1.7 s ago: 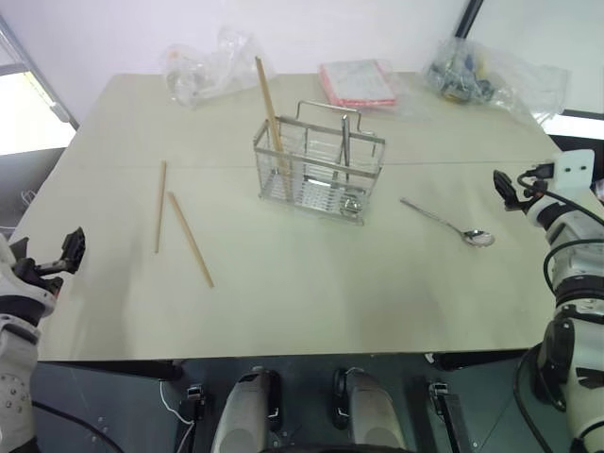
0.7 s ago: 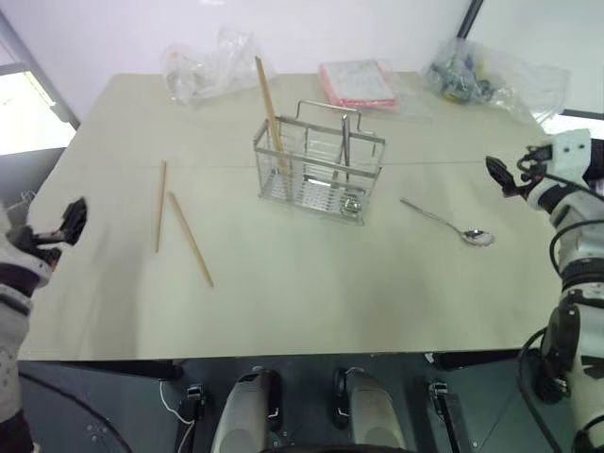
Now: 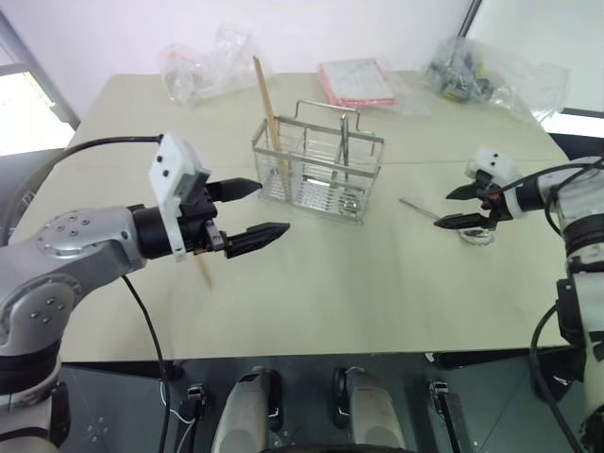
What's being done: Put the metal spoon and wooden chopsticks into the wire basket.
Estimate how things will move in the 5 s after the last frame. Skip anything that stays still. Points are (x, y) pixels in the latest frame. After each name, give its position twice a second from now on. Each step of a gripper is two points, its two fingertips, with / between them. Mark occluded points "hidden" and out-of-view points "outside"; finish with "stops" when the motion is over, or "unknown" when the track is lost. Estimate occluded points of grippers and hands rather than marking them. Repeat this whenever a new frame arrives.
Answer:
metal spoon: (451, 224) (446, 215) (442, 207) (422, 165) (381, 132) (349, 109) (354, 130) (359, 152) (364, 165) stops
wooden chopstick: (192, 240) (192, 240) (192, 240) (192, 240) (192, 240) (192, 240) (192, 239) (192, 239) (195, 238) (185, 242) (160, 252)
left gripper: (291, 226)/(262, 185) (289, 217)/(260, 176) (288, 209)/(257, 167) (280, 181)/(245, 140) (277, 161)/(239, 121) (275, 145)/(235, 107) (237, 165)/(200, 139) (198, 184)/(165, 172) (177, 198)/(145, 193) (175, 203)/(151, 200) (165, 207)/(154, 205)
right gripper: (433, 224)/(444, 197) (431, 215)/(438, 198) (429, 206)/(433, 199) (412, 166)/(415, 161) (373, 137)/(377, 132) (343, 113)/(346, 109) (359, 128)/(365, 113) (375, 143)/(383, 117) (388, 150)/(398, 119) (391, 146)/(406, 119) (392, 142)/(408, 116)

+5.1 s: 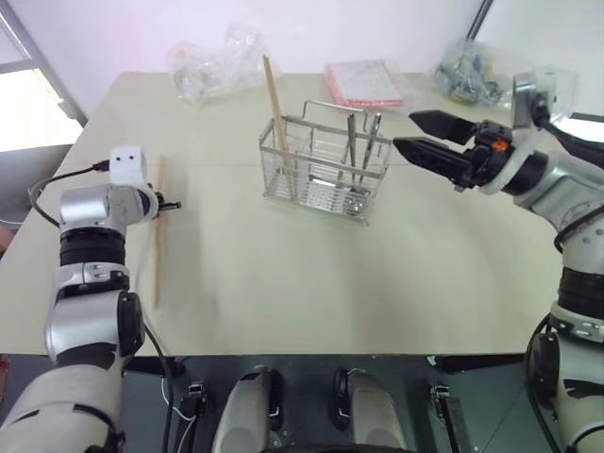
left gripper: (163, 207)/(154, 205) (158, 207)/(148, 205) (165, 201)/(147, 200) (172, 196)/(147, 195) (181, 190)/(146, 189) (198, 183)/(160, 184) (210, 178)/(170, 180) (176, 195)/(138, 194) (173, 210)/(136, 208) (178, 221)/(142, 219) (167, 227)/(149, 226)
right gripper: (393, 141)/(409, 115) (391, 140)/(407, 114) (389, 136)/(406, 112) (388, 133)/(405, 109) (387, 130)/(404, 107) (387, 133)/(404, 110) (389, 135)/(407, 112) (386, 138)/(403, 115) (383, 152)/(397, 125) (382, 168)/(392, 137) (382, 170)/(393, 138)

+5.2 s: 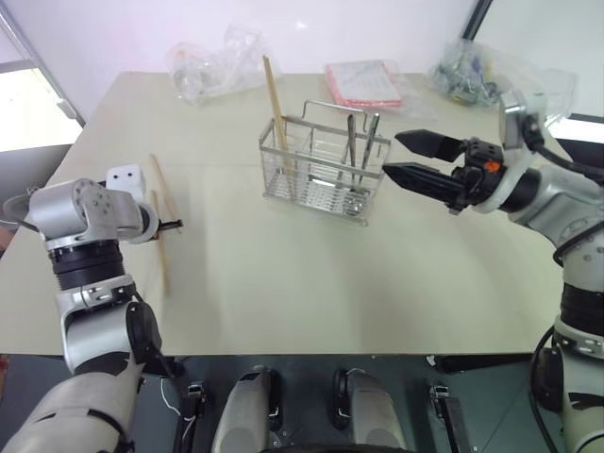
wooden chopstick: (160, 242) (142, 199) (233, 0) (292, 57) (292, 114) (289, 126) stops
wooden chopstick: (166, 193) (168, 193) (176, 190) (176, 190) (174, 190) (174, 190) (174, 190) (174, 190) (186, 135) (219, 0) (299, 52)
left gripper: (161, 229)/(153, 229) (143, 193)/(135, 194) (228, 0)/(220, 0) (294, 51)/(287, 50) (305, 45)/(266, 45) (251, 64)/(207, 66) (219, 121)/(185, 123) (186, 178)/(164, 181) (187, 134)/(180, 136) (217, 0)/(209, 0) (303, 33)/(295, 33)
right gripper: (381, 167)/(394, 136) (387, 165)/(400, 136) (398, 161)/(413, 134) (412, 150)/(431, 124) (413, 145)/(432, 119) (407, 147)/(426, 121) (401, 151)/(419, 125) (394, 155)/(413, 129) (396, 153)/(416, 128) (401, 154)/(420, 128) (412, 153)/(433, 129)

